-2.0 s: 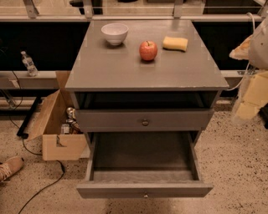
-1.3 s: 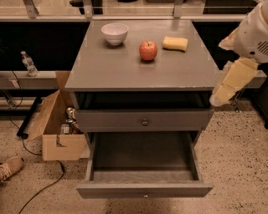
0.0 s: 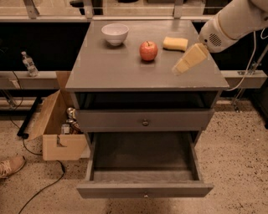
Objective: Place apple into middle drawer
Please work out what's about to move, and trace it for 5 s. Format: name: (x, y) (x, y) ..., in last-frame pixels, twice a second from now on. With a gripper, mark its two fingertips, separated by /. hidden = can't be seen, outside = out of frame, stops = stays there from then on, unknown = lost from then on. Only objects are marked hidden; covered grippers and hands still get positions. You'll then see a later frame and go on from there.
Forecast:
red apple: (148, 51) (148, 51) (148, 51) (148, 51) (148, 51) (148, 51) (146, 51) (146, 50) (154, 46) (153, 47) (154, 50)
robot gripper: (175, 72)/(198, 38) (163, 69)/(186, 40) (151, 65)/(175, 41) (149, 64)/(172, 41) (144, 63)/(166, 40) (138, 63)/(160, 41) (135, 59)/(149, 43) (139, 54)/(148, 44) (147, 51)/(155, 41) (146, 52)/(154, 42) (147, 55)/(156, 44)

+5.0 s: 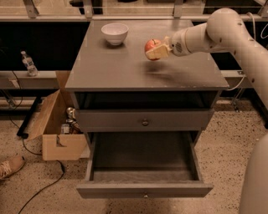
red apple: (154, 50) (162, 58) (167, 72) (165, 93) (162, 112) (156, 130) (148, 153) (148, 154) (147, 154) stops
robot gripper: (147, 55)/(156, 44) (155, 64)/(163, 50) (159, 80)/(167, 65) (157, 102)/(166, 85) (154, 122)/(163, 104) (150, 140)/(157, 122) (142, 163)/(150, 145) (142, 163)/(149, 146) (141, 163)/(148, 147) (140, 162)/(148, 147) (139, 161)/(147, 148)

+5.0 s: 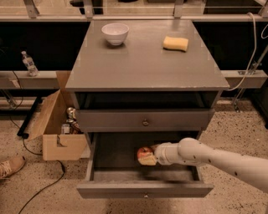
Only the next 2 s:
red apple: (145, 154) (143, 155) (145, 158) (150, 163) (159, 172)
robot gripper: (139, 161)/(147, 148) (138, 162)/(146, 149) (138, 163)/(149, 148) (141, 166)/(157, 147) (149, 167)/(168, 145)

